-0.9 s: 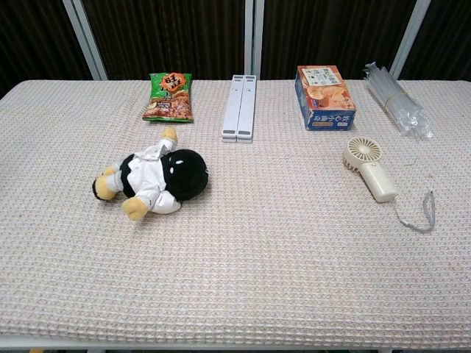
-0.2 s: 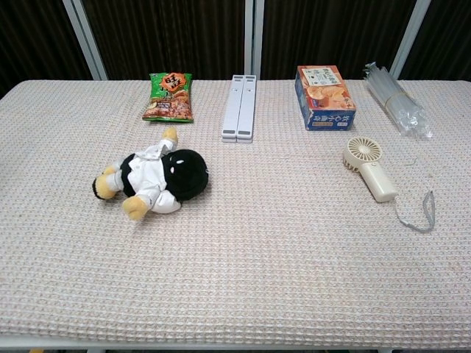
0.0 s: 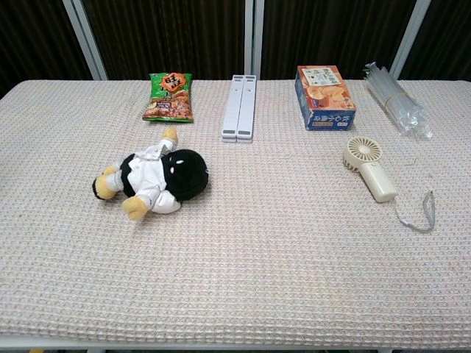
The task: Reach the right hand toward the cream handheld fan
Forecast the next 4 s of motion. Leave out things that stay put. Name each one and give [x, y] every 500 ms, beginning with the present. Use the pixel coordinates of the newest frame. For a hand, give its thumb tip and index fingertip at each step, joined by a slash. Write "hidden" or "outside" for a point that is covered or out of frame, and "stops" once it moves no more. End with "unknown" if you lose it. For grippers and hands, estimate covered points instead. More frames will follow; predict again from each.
right hand: outside outside [470, 188]/[444, 159] [437, 191]/[395, 163] [417, 189]/[374, 162] [415, 191]/[372, 163] [423, 178]/[380, 150] [445, 148]/[415, 119] [470, 118]/[460, 87]

